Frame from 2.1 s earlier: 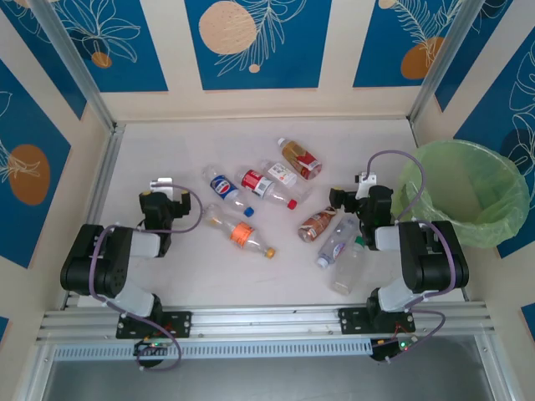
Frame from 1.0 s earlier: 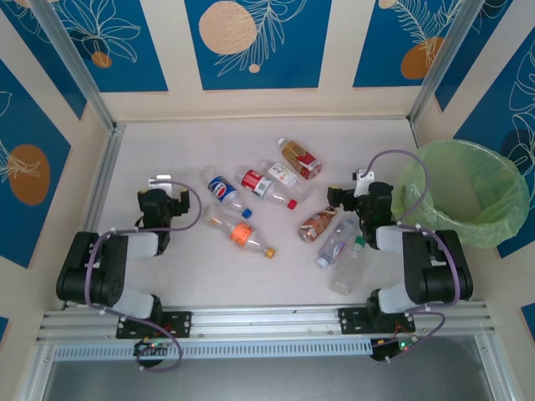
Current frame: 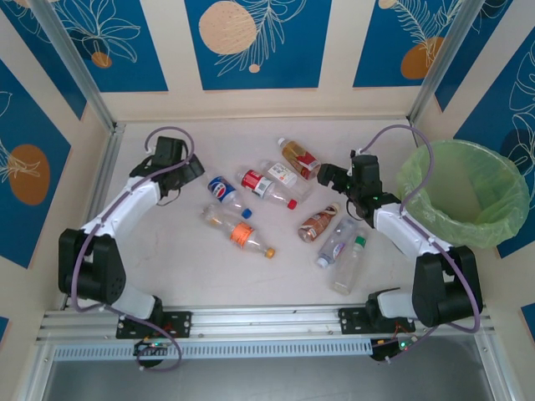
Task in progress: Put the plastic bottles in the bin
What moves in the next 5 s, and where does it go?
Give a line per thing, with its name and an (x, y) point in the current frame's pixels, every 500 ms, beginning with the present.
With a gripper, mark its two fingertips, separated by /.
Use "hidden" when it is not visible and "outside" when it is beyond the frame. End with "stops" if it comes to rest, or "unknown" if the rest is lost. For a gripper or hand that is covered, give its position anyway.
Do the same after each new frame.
Pepsi bottle with blue cap: (227, 190) (227, 190) (227, 191) (226, 189) (228, 180) (241, 171) (263, 174) (265, 174) (268, 174) (288, 167) (324, 153)
robot's left gripper: (168, 183)/(194, 168) (192, 181)/(216, 166) (202, 188)/(223, 175) (208, 179)/(222, 172) (211, 162)/(225, 155) (235, 153)/(249, 147) (263, 153)/(274, 150) (266, 154)/(277, 151) (265, 156)/(281, 150) (255, 147)/(273, 142) (218, 154)/(244, 143)
robot's right gripper: (325, 170)/(351, 178) (320, 174)/(347, 181) (318, 181)/(346, 187) (319, 183)/(347, 189) (304, 180)/(329, 186) (279, 182)/(298, 186) (255, 179)/(270, 179) (251, 180)/(261, 179) (254, 179)/(261, 179) (254, 180)/(261, 178) (268, 176)/(277, 174)

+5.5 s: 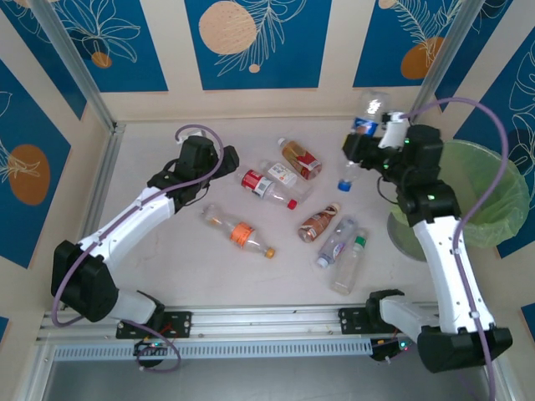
Pepsi bottle with blue cap: (362, 138) (443, 130) (475, 146) hidden hidden hidden hidden hidden hidden (437, 211) (437, 211)
robot's left gripper: (203, 166)/(231, 155) (212, 167)/(240, 159) (220, 161)/(248, 155) (220, 163)/(248, 157) (219, 165)/(247, 159) (217, 167)/(246, 161) (209, 178)/(237, 170) (198, 201)/(224, 186) (200, 227)/(220, 205) (208, 230)/(224, 206) (210, 229)/(224, 214)
robot's right gripper: (346, 137)/(360, 138) (437, 120)/(453, 128) (462, 150)/(480, 160) (459, 174)/(477, 185) (449, 181)/(471, 196) (445, 178)/(470, 196) (416, 155)/(450, 173) (365, 141)/(399, 145) (343, 155)/(371, 158) (338, 159)/(366, 162) (332, 164)/(361, 166)

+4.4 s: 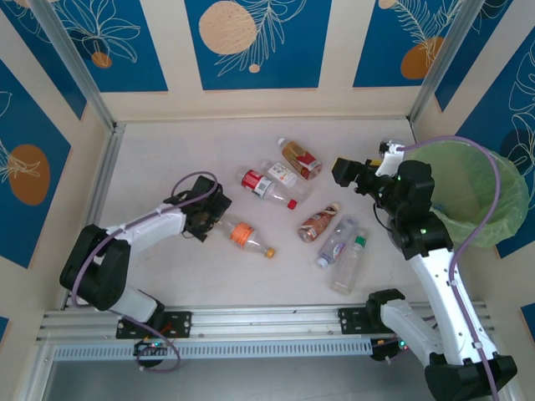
clear bottle with orange label: (237, 231) (237, 232) (239, 229) (242, 221) (247, 220) (253, 217) (254, 215) (255, 213) (261, 203) (276, 191) (302, 164)
robot's left gripper: (207, 229)/(224, 206) (209, 229)/(224, 212) (214, 217)/(229, 206) (221, 205)/(236, 195) (234, 198)/(248, 191) (243, 194)/(257, 187) (245, 192)/(258, 185) (241, 188)/(260, 180) (241, 183)/(262, 173) (200, 176)/(221, 157) (212, 182)/(235, 168)
robot's right gripper: (338, 159)/(366, 161) (333, 164)/(362, 166) (317, 173)/(345, 174) (280, 212)/(305, 212) (253, 222)/(274, 222) (237, 222)/(256, 222) (238, 221)/(254, 221) (241, 216)/(254, 216) (244, 209)/(256, 208) (264, 199)/(277, 200) (283, 169)/(297, 169)

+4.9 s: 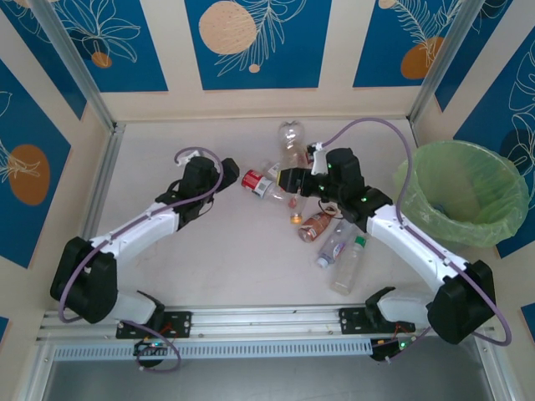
clear bottle with orange label: (293, 168) (338, 148) (399, 131) (481, 120) (476, 146) (461, 159) hidden hidden (422, 191) hidden hidden
bin with green liner: (460, 197) (460, 197) (460, 197) (460, 197) (460, 197) (460, 197) (456, 197) (452, 195) (446, 193) stops
robot's left gripper: (208, 181)/(231, 166) (235, 177)/(258, 168) (242, 180)/(264, 172) (246, 183)/(267, 175) (247, 183)/(268, 175) (247, 183)/(268, 175) (249, 182)/(269, 174) (249, 184)/(270, 175) (244, 187)/(265, 178) (234, 192)/(257, 178) (233, 193)/(255, 179)
robot's right gripper: (279, 176)/(293, 176) (314, 148)/(329, 149) (378, 134)/(396, 137) (459, 123)/(482, 135) (454, 147)/(473, 159) (436, 162)/(455, 174) (427, 165)/(453, 184) (414, 163)/(440, 180) (409, 150)/(438, 165) (405, 144)/(436, 160) (362, 149)/(392, 153)

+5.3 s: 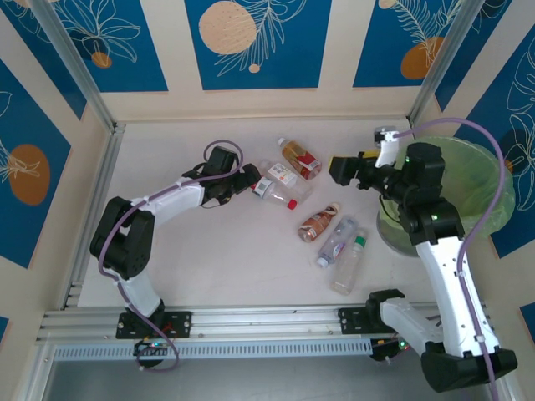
clear bottle with green neck band: (349, 262) (349, 262) (350, 262) (350, 262) (349, 262) (347, 261) (348, 260) (348, 258) (346, 244) (331, 205) (337, 172)
robot's left gripper: (233, 193)/(256, 178) (234, 192)/(257, 179) (230, 191)/(254, 179) (229, 192)/(253, 180) (229, 193)/(253, 181) (229, 194)/(253, 182) (229, 195)/(253, 183) (230, 195)/(254, 183) (233, 192)/(256, 182) (246, 181)/(267, 177) (236, 179)/(259, 174)
robot's right gripper: (332, 158)/(359, 154) (301, 202)/(331, 203) (332, 250)/(365, 259) (343, 261)/(369, 277) (339, 259)/(363, 274) (337, 258)/(355, 268) (335, 261)/(353, 269) (338, 259)/(355, 265) (336, 249)/(351, 254) (319, 208)/(334, 210) (323, 174)/(338, 175)

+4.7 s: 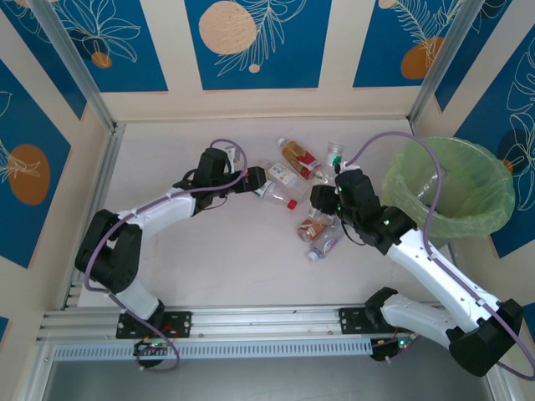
clear bottle with green neck band: (324, 186) (348, 160) (400, 135) (446, 144) (469, 153) (480, 170) (473, 176) hidden hidden hidden hidden
robot's left gripper: (240, 180)/(263, 176) (237, 179)/(260, 172) (238, 181)/(261, 174) (242, 176)/(265, 169) (246, 172)/(269, 164) (250, 171)/(272, 163) (250, 172)/(273, 163) (250, 173)/(272, 164) (247, 176)/(270, 167) (239, 185)/(263, 173) (233, 189)/(256, 174)
robot's right gripper: (317, 190)/(332, 192) (337, 165)/(353, 167) (385, 141)/(402, 145) (427, 147)/(446, 155) (456, 158)/(476, 168) (469, 178)/(488, 187) (459, 185)/(481, 195) (448, 184)/(478, 197) (436, 173)/(472, 192) (414, 165)/(450, 183) (387, 161)/(420, 173)

